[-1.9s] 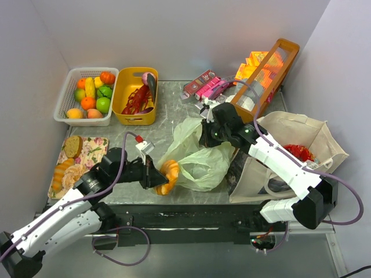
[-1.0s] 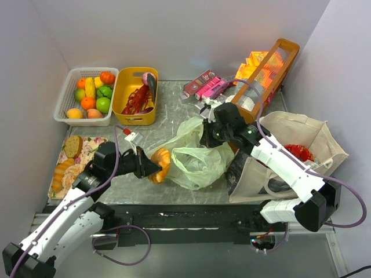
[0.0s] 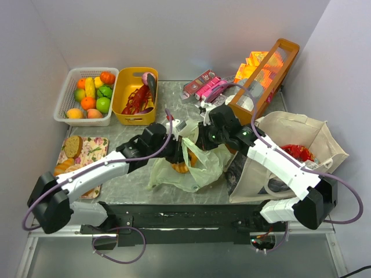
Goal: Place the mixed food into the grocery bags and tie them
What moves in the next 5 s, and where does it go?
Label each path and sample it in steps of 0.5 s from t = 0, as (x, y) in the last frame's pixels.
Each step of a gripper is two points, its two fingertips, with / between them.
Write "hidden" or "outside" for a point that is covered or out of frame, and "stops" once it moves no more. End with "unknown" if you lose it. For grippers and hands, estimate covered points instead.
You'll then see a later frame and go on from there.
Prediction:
orange bread ring: (184, 160) (183, 158) (187, 156) (186, 154) (185, 154) (173, 152) (171, 152) (169, 151) (168, 151) hidden hidden
light green plastic bag: (193, 160) (190, 160) (192, 157) (192, 154) (194, 154) (182, 153) (177, 154) (176, 153) (173, 153) (167, 159) (165, 159)
robot's left gripper: (190, 158)/(190, 158) (184, 150)/(198, 156) (165, 151)/(182, 157) (145, 168)/(163, 168) (164, 168)/(164, 168) (158, 142)/(158, 142) (152, 141)/(152, 141) (151, 142)/(151, 142) (145, 136)/(145, 136) (143, 132)/(143, 132) (123, 131)/(139, 129)
robot's right gripper: (196, 146)/(196, 146) (195, 148)/(195, 148) (197, 146)/(197, 146) (193, 139)/(193, 139) (184, 133)/(200, 128) (201, 148)/(219, 139) (193, 182)/(209, 170) (191, 185)/(205, 176) (201, 160)/(201, 160) (213, 147)/(213, 147) (208, 156)/(208, 156)

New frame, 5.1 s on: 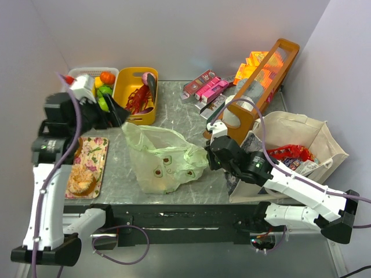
green apple: (103, 105) (103, 105) (103, 105) (103, 106) hidden (104, 106) (104, 106) (106, 106) (114, 87) (135, 88) (157, 117)
grey toy fish: (152, 87) (152, 87) (152, 87) (152, 87) (151, 87) (152, 87) (152, 86) (153, 86) (158, 86) (161, 86) (161, 86)
peach: hidden (94, 115) (94, 115) (94, 115) hidden (95, 115) (94, 115) (95, 116) (102, 116) (107, 117) (107, 117)
white fruit basket: (87, 96) (87, 96) (87, 96) (86, 96) (85, 96) (86, 96) (87, 96) (88, 96) (94, 98) (98, 100) (98, 99)
yellow bin with toy lobster: (136, 96) (136, 96) (136, 96) (135, 96) (134, 96) (135, 96) (135, 96) (137, 96) (143, 96) (147, 96) (147, 96)
robot's left gripper: (111, 114)/(130, 112) (79, 94)/(98, 86) (88, 95)/(106, 91) (105, 98)/(120, 92) (101, 99)/(113, 88) (95, 100)/(107, 88) (95, 103)/(106, 90) (101, 107)/(108, 98) (108, 93)/(118, 84) (115, 82)/(128, 76) (152, 115)/(165, 118)
robot's right gripper: (208, 156)/(208, 156) (201, 155)/(201, 155) (198, 158)/(198, 158) (197, 160)/(197, 160) (200, 159)/(200, 159) (200, 159)/(200, 159) (202, 160)/(202, 160) (203, 161)/(203, 161) (202, 161)/(202, 161) (203, 161)/(203, 161) (208, 158)/(208, 158)

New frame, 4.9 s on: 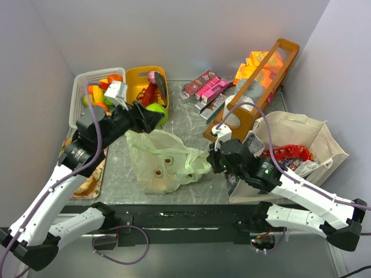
green apple: (157, 115) (159, 136) (160, 143) (164, 138) (161, 130) hidden hidden hidden hidden hidden hidden
robot's left gripper: (150, 110)/(164, 113) (153, 131)/(167, 134) (154, 137)/(168, 139) (158, 134)/(172, 135) (157, 126)/(170, 127) (164, 150)/(177, 153) (164, 137)/(180, 141) (121, 87)/(143, 85) (136, 90)/(152, 85) (153, 92)/(163, 86) (159, 86)/(166, 81)
robot's right gripper: (208, 158)/(208, 158) (210, 158)/(210, 158) (210, 158)/(210, 158) (210, 159)/(210, 159) (209, 159)/(209, 159) (207, 160)/(207, 160) (207, 160)/(207, 160) (213, 158)/(213, 158) (220, 156)/(220, 156) (213, 157)/(213, 157) (212, 158)/(212, 158)

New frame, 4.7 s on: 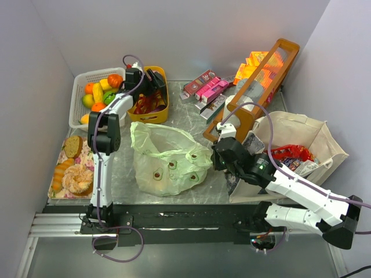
light green plastic bag: (169, 159) (169, 159) (169, 159) (169, 159) (168, 159) (170, 161) (171, 162) (171, 163) (173, 165) stops
grey toy fish: (161, 86) (162, 85) (162, 83) (159, 78) (156, 84) (159, 123) (165, 127) (166, 133) (167, 145) (169, 155) (171, 159)
robot's left gripper: (157, 90)/(165, 84) (160, 87)/(166, 82) (163, 86)/(163, 86) (158, 75)/(158, 75) (158, 86)/(158, 86) (160, 132)/(161, 132) (166, 130)/(166, 130) (169, 127)/(170, 128) (168, 144)/(168, 145) (166, 159)/(166, 160) (163, 149)/(177, 160)
robot's right gripper: (212, 157)/(212, 157) (212, 158)/(212, 158) (212, 157)/(212, 157) (213, 158)/(213, 158) (217, 154)/(217, 154) (215, 153)/(215, 153) (214, 154)/(214, 154) (214, 154)/(214, 154) (215, 154)/(215, 154) (219, 148)/(219, 148) (218, 146)/(218, 146)

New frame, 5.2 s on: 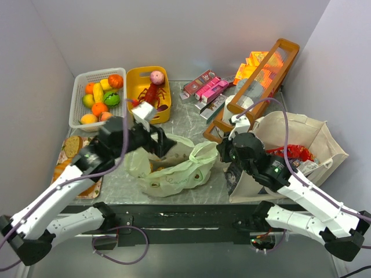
peach: (107, 117) (107, 117) (107, 117) (107, 117) (109, 115) (142, 95) (163, 143) (168, 158) (174, 164) stops
robot's left gripper: (159, 129)/(175, 141) (103, 100)/(122, 95) (98, 112)/(115, 106) (101, 119)/(116, 115) (104, 115)/(117, 112) (138, 92)/(153, 96) (159, 142)/(171, 148) (160, 150)/(175, 155) (157, 130)/(175, 138) (128, 154)/(147, 156) (129, 169)/(149, 170)

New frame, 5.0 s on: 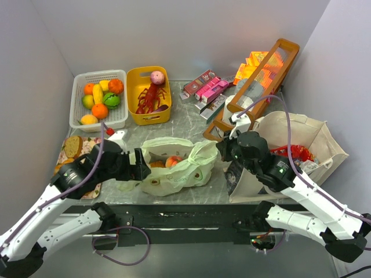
light green plastic bag: (172, 166) (171, 166) (173, 166) (175, 163) (172, 160) (171, 160) (171, 160) (174, 160) (170, 156) stops
robot's left gripper: (130, 170)/(150, 171) (119, 158)/(139, 158) (142, 168)/(142, 168) (147, 127)/(147, 127) (138, 126)/(138, 126) (136, 125)/(136, 125) (135, 126)/(135, 126) (122, 122)/(122, 122) (133, 119)/(134, 119) (133, 118)/(133, 119) (133, 123)/(133, 123)
robot's right gripper: (217, 144)/(217, 144) (217, 144)/(217, 144) (210, 142)/(230, 135) (202, 163)/(217, 144) (204, 172)/(218, 155) (199, 190)/(207, 175) (197, 173)/(199, 170) (218, 131)/(218, 131) (185, 144)/(201, 125) (182, 124)/(201, 99) (135, 146)/(139, 121)

